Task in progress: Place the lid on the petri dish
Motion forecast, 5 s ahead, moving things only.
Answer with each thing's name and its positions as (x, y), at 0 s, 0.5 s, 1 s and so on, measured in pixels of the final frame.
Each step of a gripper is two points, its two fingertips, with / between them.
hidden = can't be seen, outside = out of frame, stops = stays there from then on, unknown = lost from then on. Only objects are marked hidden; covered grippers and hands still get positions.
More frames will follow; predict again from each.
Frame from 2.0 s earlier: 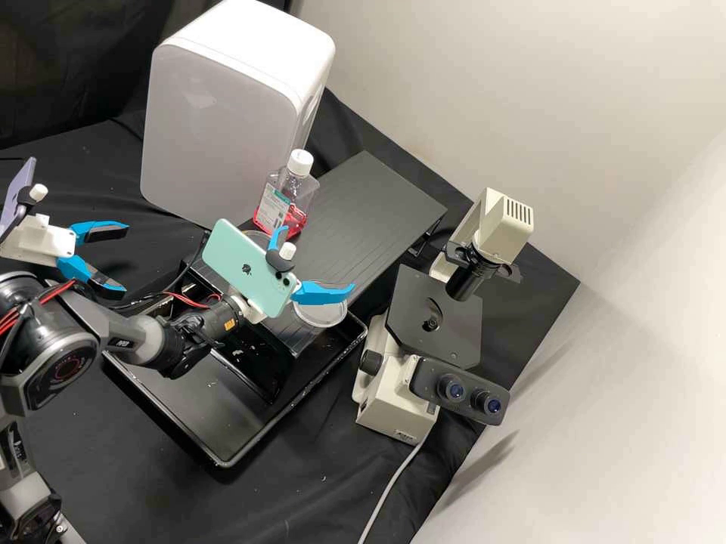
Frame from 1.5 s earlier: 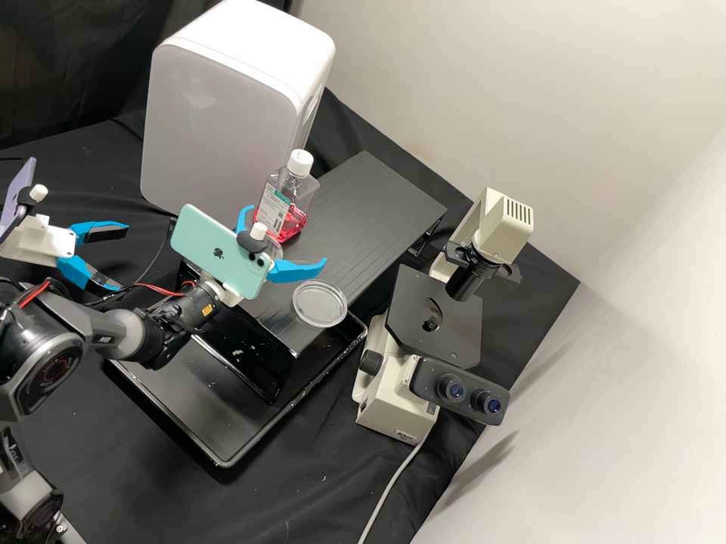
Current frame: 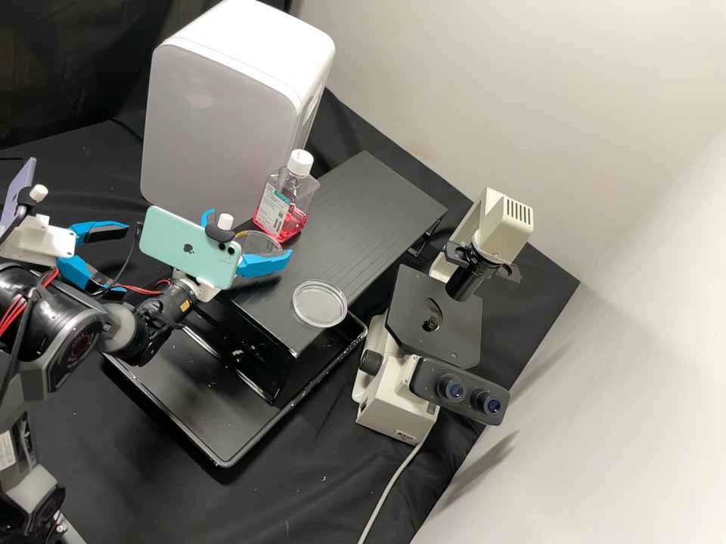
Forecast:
clear petri dish lid: (256, 250) (256, 250) (256, 250) (256, 250) (256, 250) (256, 250) (256, 250) (254, 248) (254, 247) (270, 258) (287, 260)
robot's right gripper: (287, 253)/(213, 214) (284, 257)/(210, 218) (296, 272)/(226, 228) (298, 273)/(229, 229) (289, 263)/(243, 233) (287, 260)/(239, 232) (289, 261)/(241, 231) (315, 270)/(270, 234) (336, 299)/(297, 260) (344, 304)/(305, 264) (351, 311)/(313, 270)

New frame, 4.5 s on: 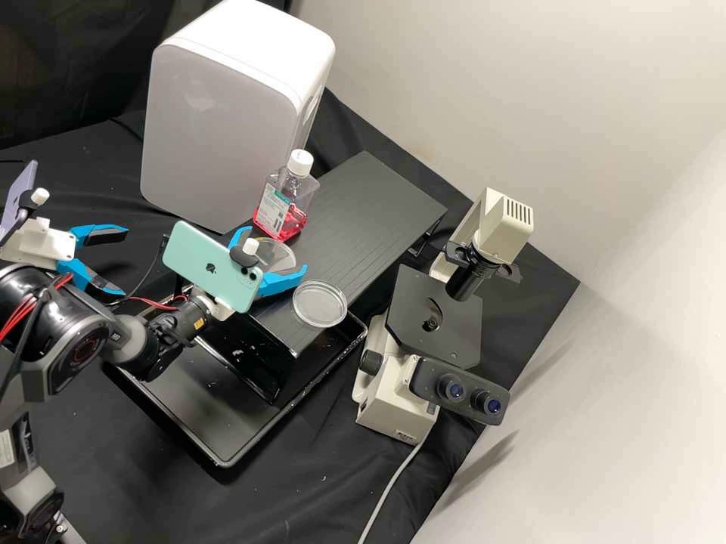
clear petri dish lid: (270, 258) (286, 259) (301, 276) (311, 286) (318, 291) (321, 292) (323, 294) (323, 301) stops
robot's right gripper: (300, 268)/(255, 235) (323, 277)/(280, 240) (340, 303)/(301, 263) (347, 309)/(309, 268) (350, 313)/(313, 271) (351, 321)/(314, 278) (357, 336)/(303, 270) (354, 340)/(301, 275) (354, 341)/(300, 276) (350, 336)/(296, 272) (340, 321)/(282, 259)

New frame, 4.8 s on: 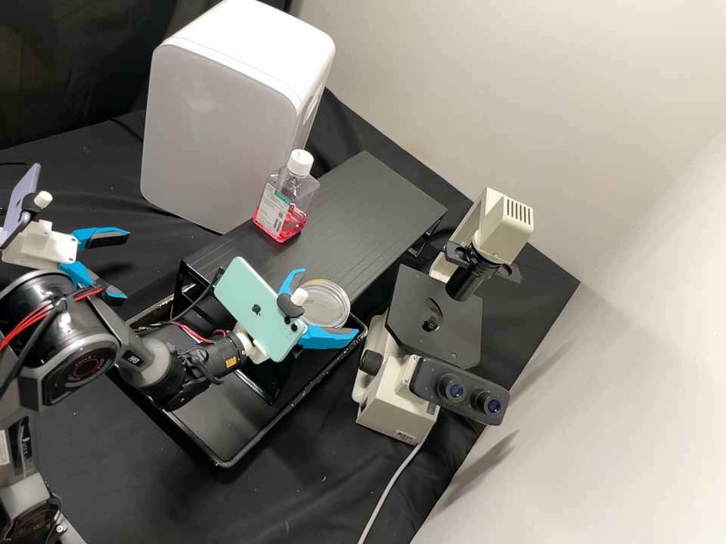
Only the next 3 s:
clear petri dish lid: (322, 301) (322, 301) (322, 301) (322, 300) (320, 297) (315, 290) (311, 283)
clear petri dish base: (321, 306) (321, 306) (321, 306) (320, 305) (319, 301) (314, 294) (310, 288)
robot's right gripper: (355, 339)/(301, 274) (354, 341)/(300, 276) (352, 339)/(298, 273) (343, 326)/(286, 264) (331, 306)/(269, 247) (336, 311)/(276, 251) (337, 313)/(277, 254)

